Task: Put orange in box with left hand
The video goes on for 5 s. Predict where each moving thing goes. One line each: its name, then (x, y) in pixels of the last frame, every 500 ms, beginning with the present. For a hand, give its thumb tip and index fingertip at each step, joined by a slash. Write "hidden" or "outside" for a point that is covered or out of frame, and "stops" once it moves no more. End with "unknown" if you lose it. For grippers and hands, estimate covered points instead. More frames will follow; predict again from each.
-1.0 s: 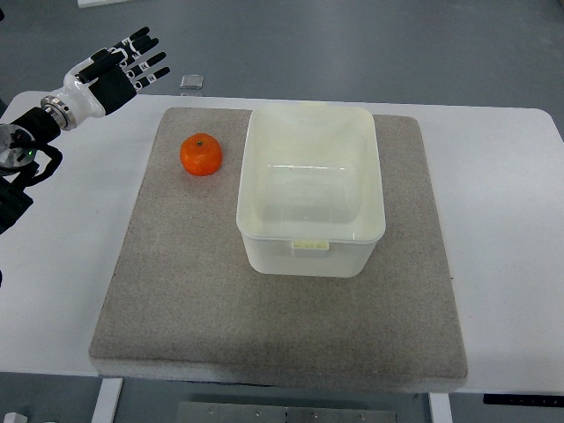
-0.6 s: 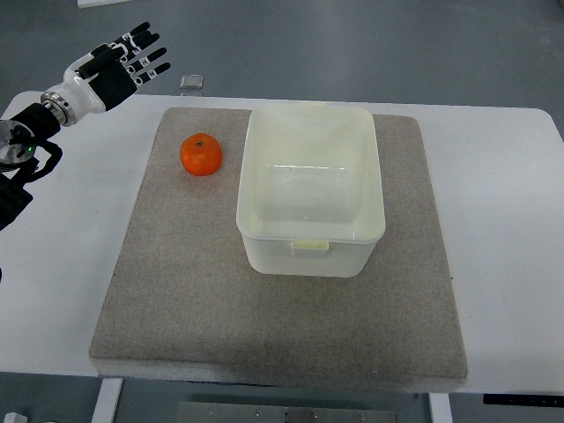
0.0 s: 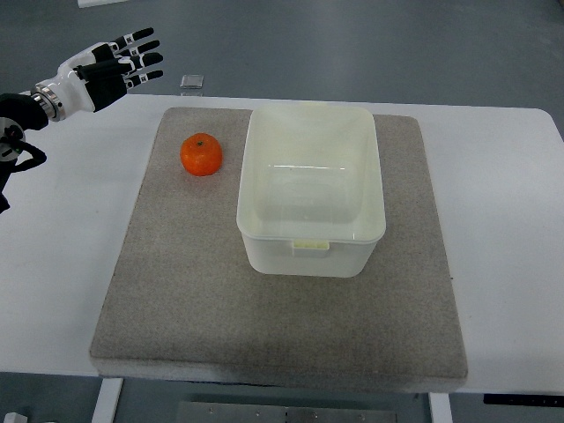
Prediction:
orange fruit: (201, 154) (201, 154) (201, 154) (201, 155) (199, 152) (199, 121) (237, 102) (287, 138) (299, 169) (314, 179) (326, 176)
left robot hand: (145, 62)/(153, 30) (175, 134)/(186, 72) (177, 172)/(210, 117) (194, 182)/(229, 132) (192, 180)/(222, 142) (195, 150)/(223, 113) (230, 137)/(270, 96) (274, 172)/(322, 134) (285, 199)/(331, 166) (287, 200)/(345, 152) (273, 163)/(321, 102)

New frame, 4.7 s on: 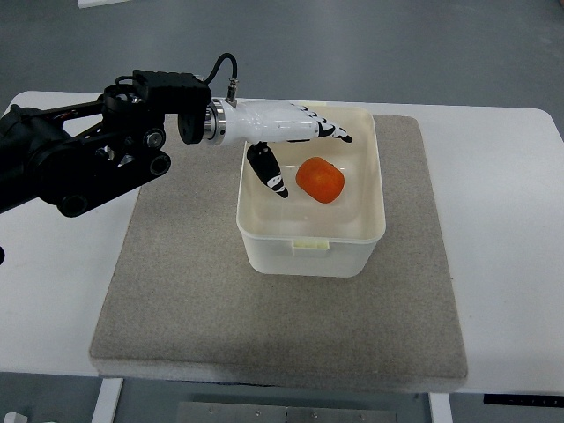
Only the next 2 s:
orange fruit: (320, 180) (330, 174) (339, 167) stops
left robot hand: (286, 196)/(352, 140) (265, 144)/(303, 79) (244, 91)/(254, 18) (175, 83)/(197, 31) (120, 76)/(151, 41)

